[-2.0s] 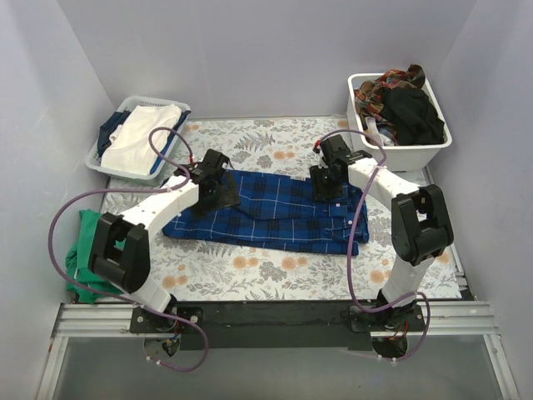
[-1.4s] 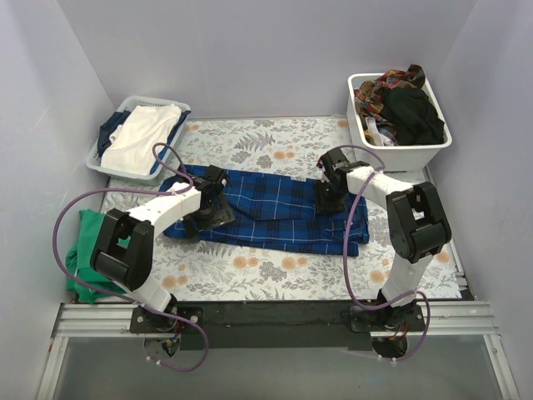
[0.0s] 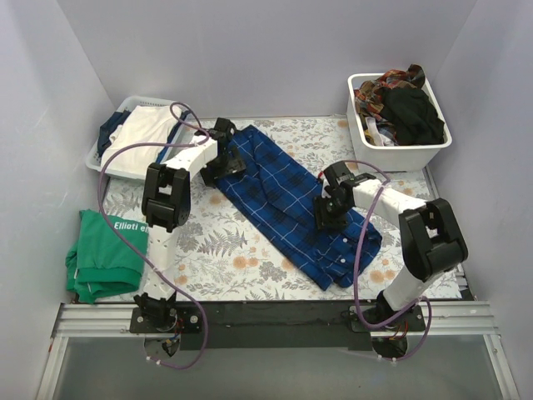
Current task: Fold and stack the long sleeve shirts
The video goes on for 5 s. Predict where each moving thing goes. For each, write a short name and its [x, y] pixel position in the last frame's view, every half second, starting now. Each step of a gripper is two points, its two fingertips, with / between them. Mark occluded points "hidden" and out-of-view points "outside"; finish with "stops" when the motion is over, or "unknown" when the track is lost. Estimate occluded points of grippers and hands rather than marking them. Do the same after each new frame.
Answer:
blue plaid shirt: [293, 208] [293, 203] [293, 202] [293, 202] [294, 197] [291, 192] [274, 190] [262, 189] stops
robot's left gripper: [215, 187]/[239, 177] [216, 172]/[240, 162] [215, 164]/[241, 155] [235, 177]/[261, 169] [243, 167]/[267, 159] [253, 154]/[275, 145] [235, 133]/[261, 125] [194, 175]/[221, 164] [196, 217]/[223, 204] [203, 247]/[229, 232] [210, 255]/[231, 242]
robot's right gripper: [315, 234]/[325, 234] [294, 215]/[304, 214] [305, 199]/[316, 196] [315, 210]/[326, 208] [319, 216]/[331, 214] [315, 238]/[326, 235] [287, 249]/[296, 244] [261, 238]/[270, 232] [288, 219]/[306, 215] [295, 242]/[311, 240] [292, 249]/[307, 250]

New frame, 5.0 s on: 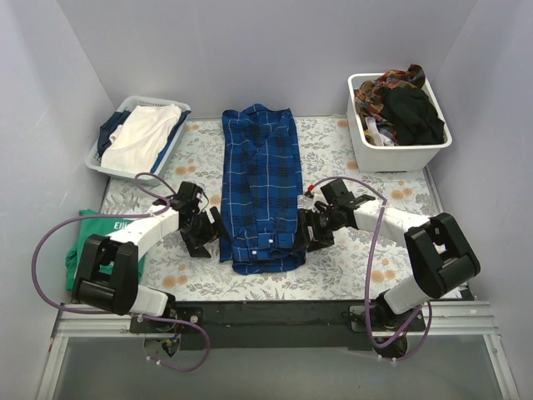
blue plaid shirt: [262, 189] [262, 189] [262, 189] [262, 189] [262, 190] [262, 192] [263, 188] [262, 173] [261, 162] [260, 159] [260, 158]
robot's left gripper: [210, 255]/[231, 242] [217, 255]/[236, 241] [221, 256]/[234, 247] [225, 256]/[235, 248] [231, 254]/[232, 253] [228, 253]/[230, 251] [230, 240]/[232, 239] [235, 212]/[236, 210] [239, 177]/[241, 176] [234, 163]/[235, 161] [232, 162]/[243, 151]
robot's right gripper: [292, 249]/[307, 250] [292, 254]/[305, 256] [292, 252]/[303, 254] [288, 246]/[301, 249] [293, 247]/[295, 248] [297, 246]/[297, 246] [298, 249]/[298, 249] [289, 210]/[289, 210] [281, 173]/[281, 173] [282, 161]/[282, 161] [282, 157]/[286, 162]

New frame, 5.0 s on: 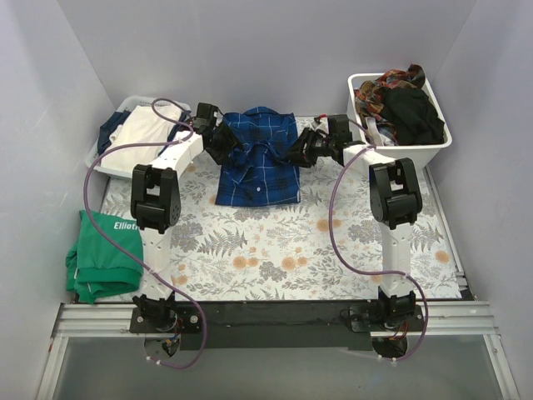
blue plaid shirt: [260, 158] [260, 158] [260, 158] [260, 158] [260, 158] [259, 157] [258, 165] [250, 183] [250, 183] [250, 183] [264, 191]
robot's left gripper: [232, 160]/[243, 149] [224, 143]/[239, 130] [226, 165]/[238, 157] [243, 188]/[249, 185] [242, 161]/[249, 158] [229, 147]/[244, 140] [220, 135]/[238, 126] [202, 175]/[220, 163] [206, 192]/[225, 178] [229, 207]/[251, 196] [221, 227]/[243, 217]
robot's right gripper: [281, 155]/[286, 161] [295, 123]/[300, 131] [278, 156]/[288, 157] [282, 176]/[290, 177] [282, 176]/[290, 176] [285, 177]/[293, 177] [287, 206]/[296, 204] [241, 231]/[249, 226] [276, 161]/[291, 159] [278, 169]/[292, 167] [296, 196]/[309, 194]

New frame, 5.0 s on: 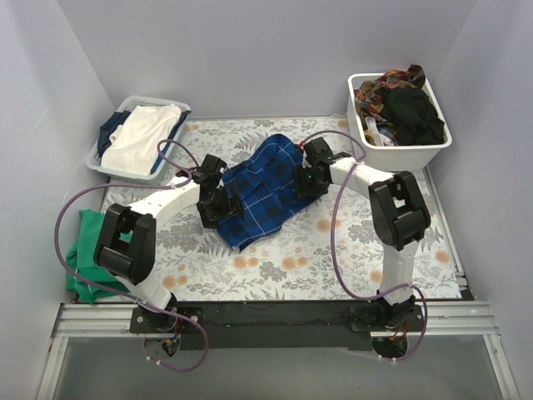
blue plaid shirt: [265, 192] [271, 191] [271, 191] [272, 191] [272, 191] [272, 191] [271, 190] [259, 183] [256, 182] [252, 181] [258, 182]
robot's left gripper: [220, 227]/[243, 218] [210, 204]/[231, 194] [202, 184]/[224, 172] [196, 191]/[215, 175] [198, 198]/[215, 185] [210, 189]/[220, 180] [215, 186]/[217, 185] [209, 162]/[211, 161] [209, 163]/[211, 162] [215, 155]/[217, 154] [242, 157]/[245, 156]
robot's right gripper: [297, 199]/[311, 197] [292, 233]/[305, 229] [280, 190]/[286, 188] [268, 192]/[273, 190] [270, 197]/[275, 196] [270, 199]/[274, 198] [270, 199]/[274, 198] [266, 189]/[276, 187] [255, 173]/[260, 172] [249, 186]/[254, 185] [242, 187]/[248, 186]

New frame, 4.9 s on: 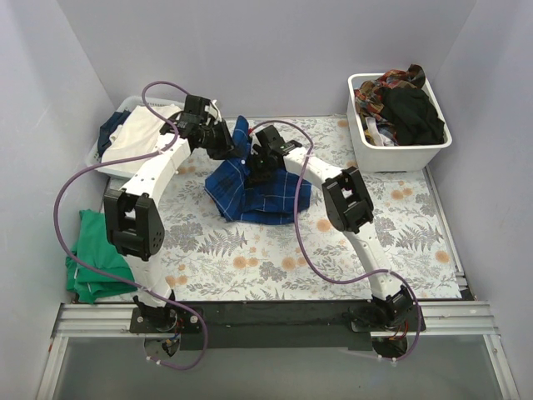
blue plaid shirt: [257, 182] [264, 182] [268, 182] [287, 183] [290, 188] [291, 188] stops
robot's left gripper: [239, 156]/[241, 155] [243, 155]/[245, 154] [249, 154]/[252, 153] [282, 163]/[287, 161] [297, 176]/[311, 171] [284, 162]/[303, 157] [239, 149]/[257, 140] [256, 150]/[273, 143] [268, 153]/[286, 150] [254, 147]/[276, 145] [216, 153]/[238, 145]
robot's right gripper: [241, 187]/[246, 186] [260, 182]/[267, 182] [281, 166]/[289, 166] [308, 170]/[316, 171] [323, 170]/[332, 171] [312, 177]/[322, 177] [292, 203]/[302, 202] [316, 226]/[324, 226] [319, 202]/[328, 202] [294, 192]/[305, 191] [268, 165]/[277, 164]

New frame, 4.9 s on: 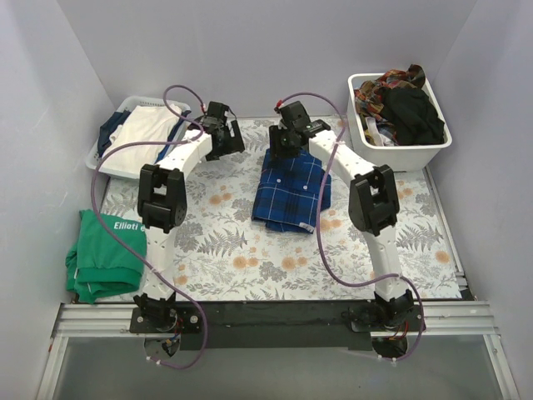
blue plaid shirt: [291, 189] [292, 204] [292, 220] [293, 233] [293, 233] [293, 233] [293, 233] [291, 233] [289, 222] [287, 214] [287, 213]
robot's left gripper: [220, 158]/[242, 151] [215, 137]/[238, 129] [197, 141]/[219, 130] [197, 147]/[219, 135] [243, 181]/[265, 178] [255, 198]/[274, 197] [263, 198]/[279, 197] [272, 201]/[273, 200] [268, 183]/[269, 183] [262, 185]/[264, 185] [244, 186]/[267, 183]
robot's right gripper: [270, 159]/[280, 158] [261, 183]/[270, 181] [248, 236]/[254, 230] [255, 212]/[271, 200] [311, 214]/[332, 213] [325, 226]/[347, 229] [327, 233]/[347, 239] [329, 230]/[329, 230] [329, 216]/[329, 216] [321, 204]/[325, 205] [314, 191]/[333, 195]

